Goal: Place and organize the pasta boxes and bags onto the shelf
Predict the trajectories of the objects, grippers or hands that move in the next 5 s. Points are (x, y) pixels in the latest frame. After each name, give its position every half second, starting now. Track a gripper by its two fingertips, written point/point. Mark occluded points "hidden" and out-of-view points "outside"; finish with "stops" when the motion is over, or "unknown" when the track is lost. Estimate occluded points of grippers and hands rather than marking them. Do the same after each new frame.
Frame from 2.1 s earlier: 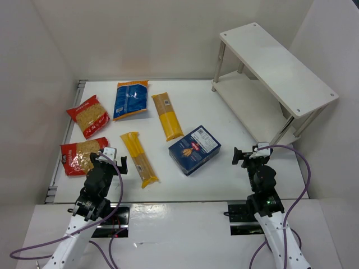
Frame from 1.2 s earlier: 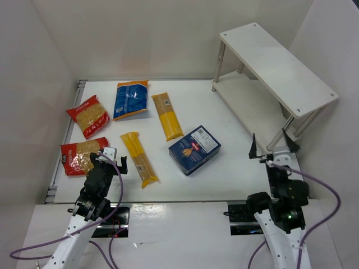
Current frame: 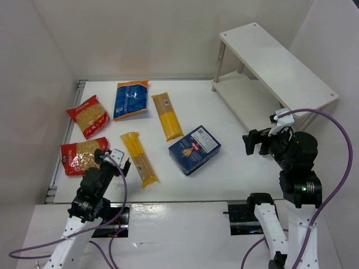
robot's left gripper: (110, 149)/(129, 157) (58, 115)/(89, 118) (82, 124)/(106, 127) (94, 116)/(116, 120) (85, 125)/(106, 126) (82, 130)/(103, 129) (86, 132)/(107, 131) (115, 143)/(129, 144) (120, 142)/(133, 143) (122, 135)/(136, 138) (119, 127)/(134, 130)
robot's right gripper: (244, 135)/(266, 128) (238, 126)/(257, 116) (202, 137)/(213, 122) (187, 132)/(198, 119) (168, 119)/(181, 108) (166, 126)/(180, 118) (166, 129)/(180, 121) (171, 123)/(184, 112) (177, 127)/(190, 115) stops

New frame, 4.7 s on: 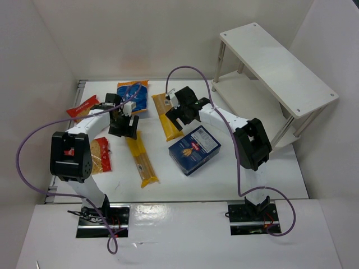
blue and orange pasta bag: (131, 100) (131, 100) (131, 100) (130, 99) (124, 99) (130, 110) (129, 122) (127, 127) (129, 131) (129, 132) (128, 135)
robot's left gripper: (122, 136)/(136, 139) (118, 109)/(132, 112) (121, 113)/(134, 119) (120, 109)/(132, 115) (122, 107)/(122, 107) (112, 111)/(112, 111) (118, 128)/(118, 128) (121, 131)/(121, 131) (124, 135)/(124, 135) stops
robot's right gripper: (179, 126)/(191, 115) (180, 125)/(193, 113) (183, 124)/(195, 111) (184, 123)/(196, 110) (185, 123)/(196, 110) (168, 106)/(180, 94) (164, 123)/(166, 111) (160, 121)/(160, 107) (146, 128)/(142, 114) (144, 131)/(136, 117) (138, 140)/(130, 127)

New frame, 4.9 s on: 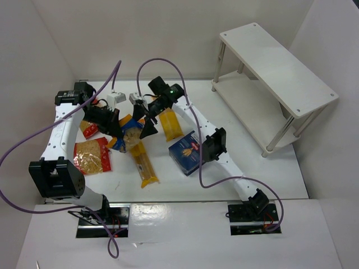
blue and orange pasta bag: (128, 133) (126, 142) (133, 133) (152, 104) (165, 95) (176, 85) (188, 91) (198, 100) (212, 88) (222, 83) (228, 84)
robot's left gripper: (124, 136)/(124, 136) (123, 141)/(123, 141) (97, 124)/(114, 129) (83, 129)/(103, 129) (84, 126)/(103, 126) (88, 127)/(105, 127) (89, 130)/(108, 131) (90, 136)/(108, 136) stops
robot's right gripper: (139, 139)/(131, 126) (130, 143)/(128, 141) (136, 137)/(135, 133) (159, 101)/(160, 97) (172, 101)/(174, 96) (180, 83)/(182, 77) (191, 83)/(193, 78) (202, 96)/(202, 91) (212, 79)/(212, 74) (224, 81)/(224, 77) (230, 82)/(229, 78)

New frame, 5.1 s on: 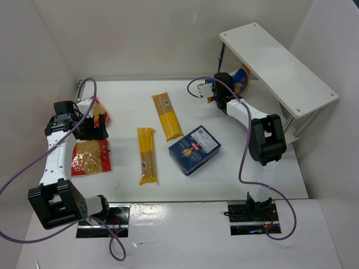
blue and orange pasta bag: (229, 84) (228, 79) (229, 79) (229, 78) (231, 76) stops
robot's right gripper: (232, 81)/(231, 77) (233, 72)/(232, 68) (233, 75)/(232, 72) (232, 74)/(231, 70) (236, 70)/(235, 66) (237, 69)/(236, 66) (238, 69)/(235, 58) (236, 70)/(233, 58) (236, 69)/(233, 55) (195, 104)/(197, 87) (205, 132)/(214, 115)

